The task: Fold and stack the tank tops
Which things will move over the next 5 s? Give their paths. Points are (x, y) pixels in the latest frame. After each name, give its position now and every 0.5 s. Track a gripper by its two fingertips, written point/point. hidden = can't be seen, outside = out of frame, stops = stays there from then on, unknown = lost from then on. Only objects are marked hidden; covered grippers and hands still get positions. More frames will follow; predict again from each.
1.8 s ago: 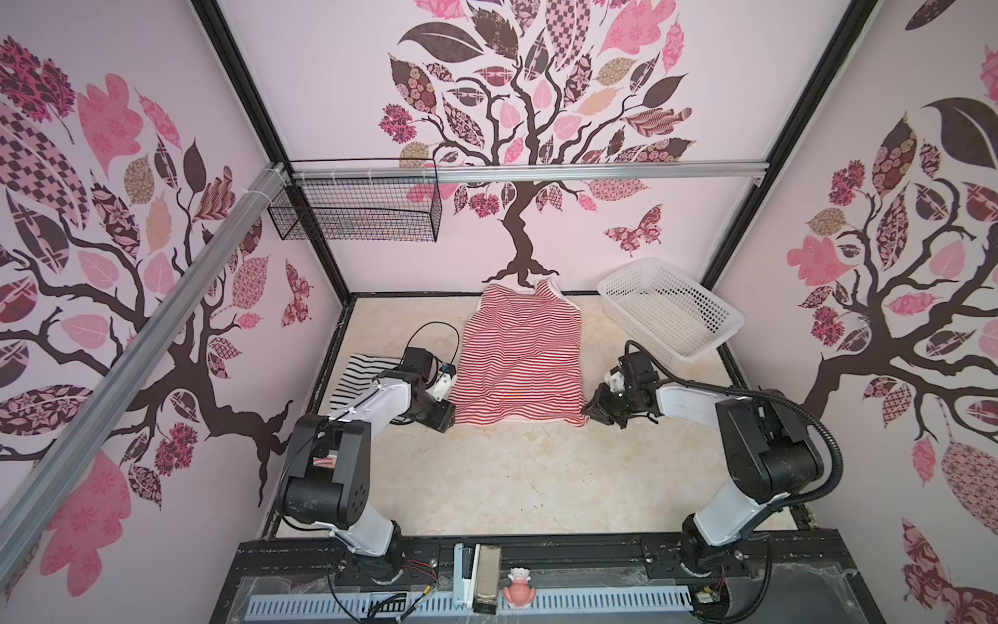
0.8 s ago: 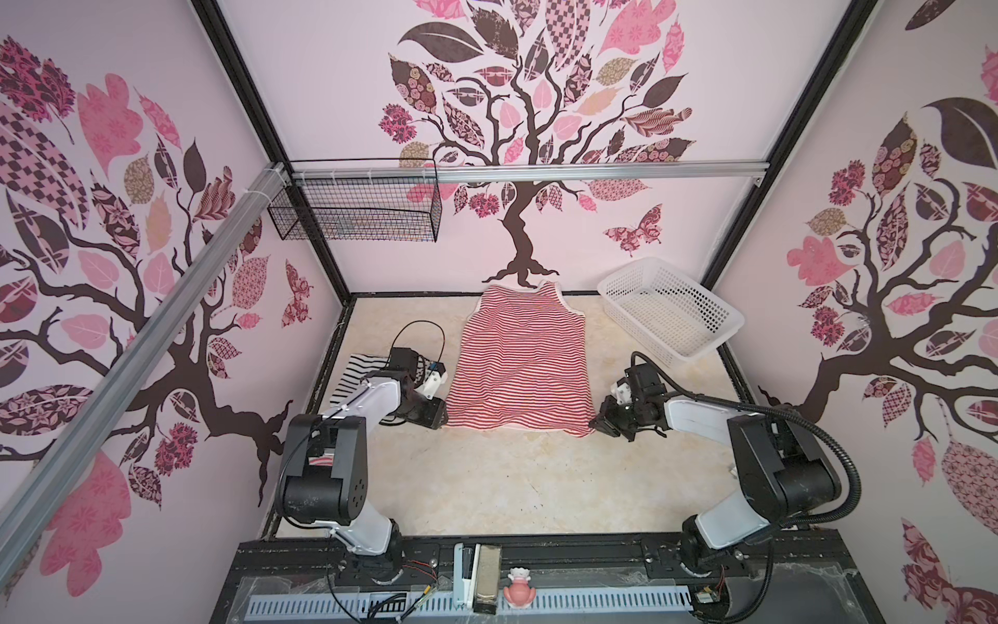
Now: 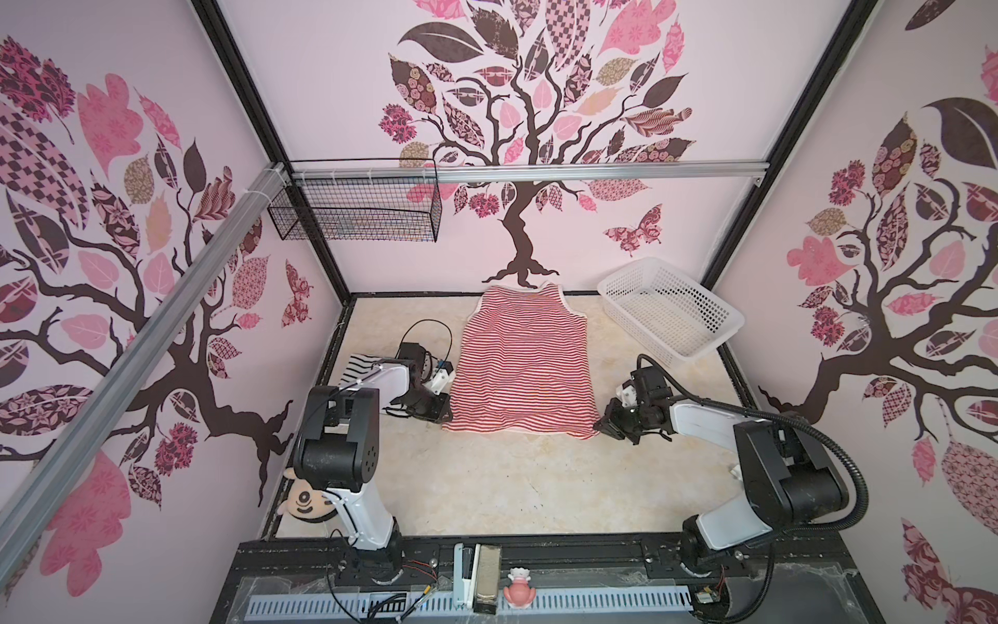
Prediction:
red and white striped tank top: (521, 363) (522, 362) (525, 382) (527, 403) (514, 342) (520, 286) (523, 360) (525, 380) (528, 388) (534, 391) (542, 394)
robot's left gripper: (445, 418)/(451, 419) (449, 404)/(450, 404) (430, 333)/(432, 333) (414, 296)/(416, 296) (423, 232)/(425, 232) (434, 298)/(435, 298) (452, 417)/(454, 418) (448, 450)/(450, 451) (433, 429)/(447, 440) (463, 427)/(473, 438) (498, 463)/(501, 479)
robot's right gripper: (594, 427)/(595, 428) (594, 404)/(595, 404) (642, 324)/(643, 325) (659, 298)/(660, 298) (601, 239)/(602, 239) (612, 287)/(612, 288) (611, 392)/(611, 392) (616, 420)/(617, 421) (608, 413)/(616, 418) (583, 433)/(588, 434) (624, 420)/(632, 424)

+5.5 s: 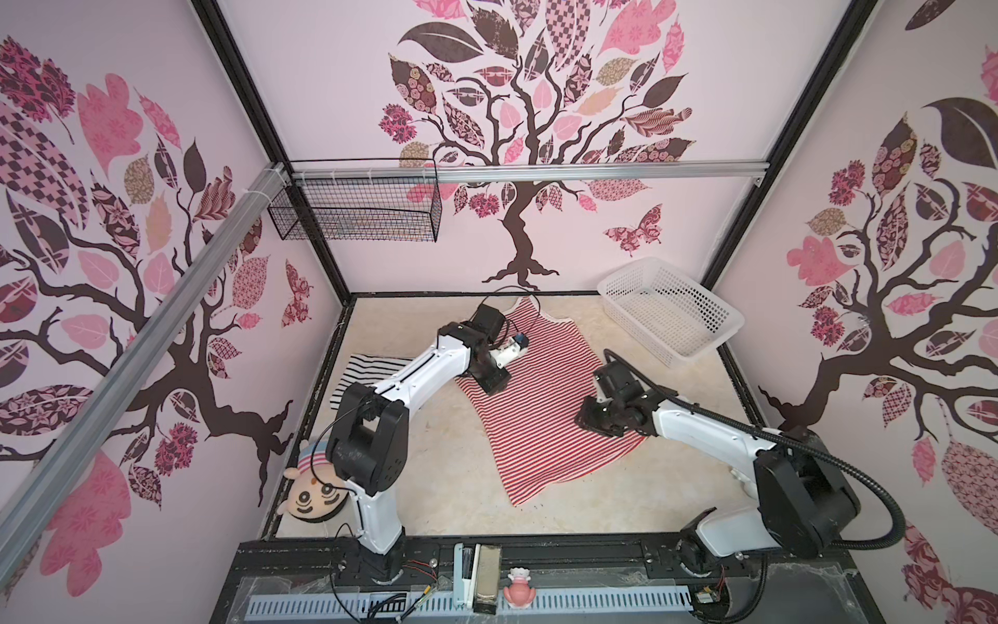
robot's left gripper: (493, 377)/(503, 389) (471, 367)/(482, 377) (487, 422)/(495, 436) (496, 421)/(504, 436) (465, 393)/(477, 405) (456, 422)/(467, 434) (473, 414)/(484, 431) (489, 427)/(499, 448) (491, 433)/(500, 454) (488, 437)/(497, 458) (489, 441)/(497, 463)
robot's right gripper: (576, 420)/(586, 424) (552, 454)/(564, 457) (595, 431)/(607, 437) (607, 401)/(621, 407) (611, 453)/(626, 460) (624, 448)/(639, 456) (626, 435)/(645, 447) (648, 461)/(666, 477) (655, 463)/(665, 472) (655, 459)/(657, 461) (654, 447)/(654, 447)

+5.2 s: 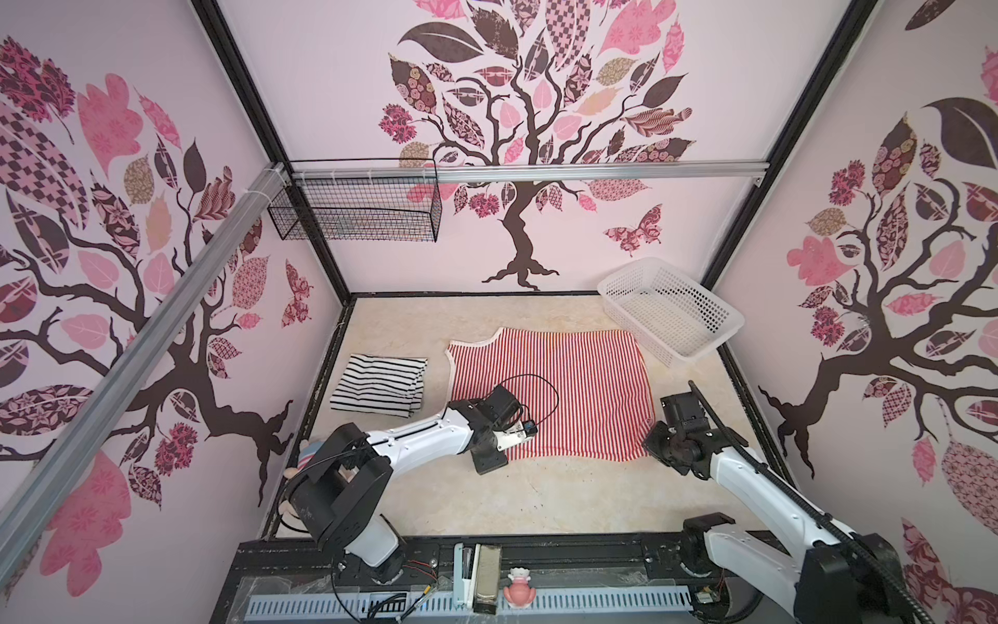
red and white striped tank top: (555, 395) (555, 395) (555, 395) (548, 405) (543, 404) (544, 400) (544, 396) (544, 395) (544, 396) (541, 400) (540, 407)
robot's left gripper: (489, 444)/(496, 466) (490, 448)/(495, 465) (494, 456)/(494, 458) (494, 479)/(494, 481) (493, 452)/(493, 453) (486, 424)/(487, 425) (487, 412)/(488, 413) (476, 379)/(489, 396) (457, 441)/(465, 455) (450, 445)/(458, 459) (441, 452)/(450, 469)
robot's right gripper: (654, 448)/(654, 448) (653, 449)/(653, 449) (652, 449)/(653, 449) (656, 441)/(656, 441) (656, 418)/(656, 418) (645, 398)/(645, 398) (638, 383)/(639, 383) (630, 375)/(639, 381) (622, 405)/(626, 408) (621, 415)/(628, 419) (620, 436)/(628, 441)

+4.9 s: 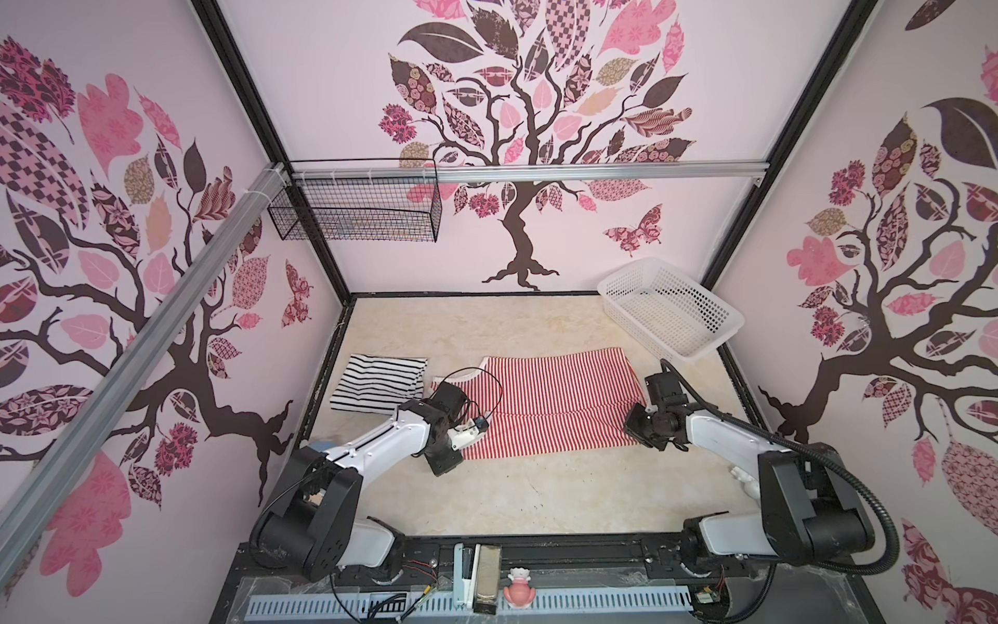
red and white striped tank top: (540, 404) (540, 411) (540, 411) (541, 418) (543, 428) (544, 431) stops
robot's left gripper: (443, 452)/(451, 468) (449, 426)/(462, 446) (461, 433)/(472, 449) (452, 452)/(461, 469) (445, 474)/(452, 494) (467, 391)/(481, 406) (476, 368)/(491, 378) (480, 373)/(494, 381) (486, 374)/(494, 378) (491, 374)/(492, 374) (488, 388)/(489, 388)
robot's right gripper: (623, 429)/(630, 434) (621, 425)/(633, 433) (609, 421)/(621, 428) (616, 442)/(628, 451) (620, 455)/(634, 464) (620, 385)/(635, 393) (627, 371)/(639, 376) (625, 373)/(634, 376) (628, 374)/(628, 374) (636, 372)/(636, 372) (645, 394)/(646, 394)

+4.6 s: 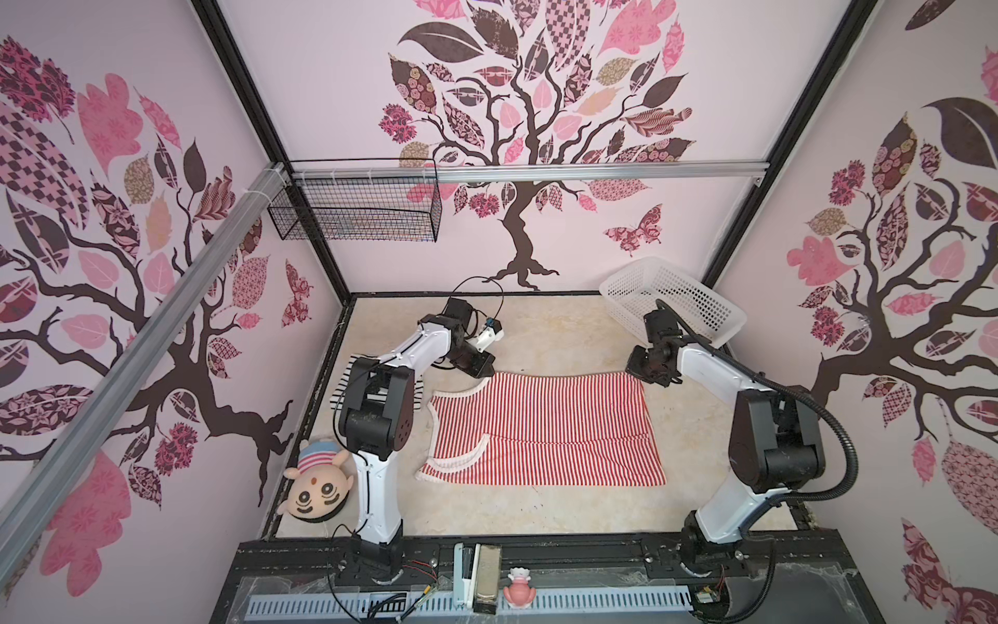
robot's left gripper: (490, 373)/(491, 373) (487, 395)/(488, 396) (485, 425)/(486, 425) (474, 409)/(485, 419) (450, 384)/(462, 392) (444, 397)/(455, 407) (428, 415)/(439, 425) (426, 413)/(437, 422) (454, 382)/(466, 391) (453, 398)/(464, 406) (452, 393)/(462, 402)
robot's right gripper: (638, 373)/(638, 373) (647, 398)/(647, 398) (649, 422)/(649, 422) (637, 418)/(645, 421) (625, 423)/(626, 424) (624, 420)/(625, 421) (625, 423)/(627, 424) (632, 429)/(636, 431) stops

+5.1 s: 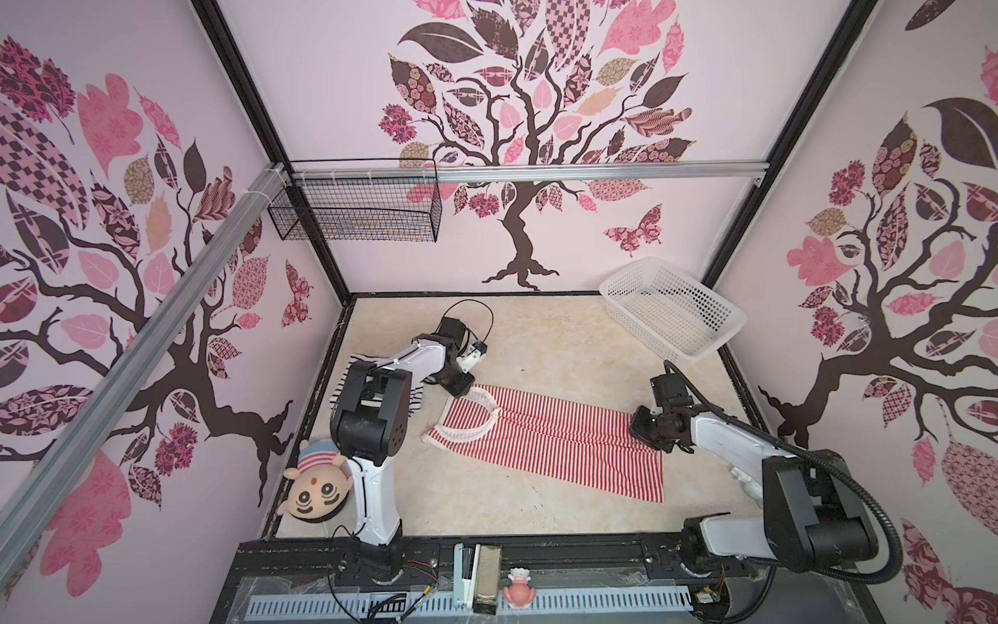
red and white striped tank top: (550, 441) (544, 415) (538, 423) (540, 423) (541, 421) (536, 411) (530, 405) stops
robot's left gripper: (455, 383)/(465, 392) (478, 324)/(486, 333) (477, 308)/(489, 318) (484, 385)/(495, 394) (483, 389)/(494, 398) (498, 350)/(508, 359) (490, 350)/(501, 359) (470, 384)/(483, 399) (464, 422)/(476, 438) (480, 457)/(487, 481) (494, 473)/(498, 498)
robot's right gripper: (629, 431)/(637, 437) (609, 442)/(618, 448) (594, 459)/(606, 464) (604, 441)/(611, 444) (598, 453)/(603, 455) (575, 465)/(580, 467) (563, 463)/(575, 467) (572, 480)/(586, 488) (565, 484)/(576, 492) (567, 488)/(568, 488) (566, 484)/(566, 485)

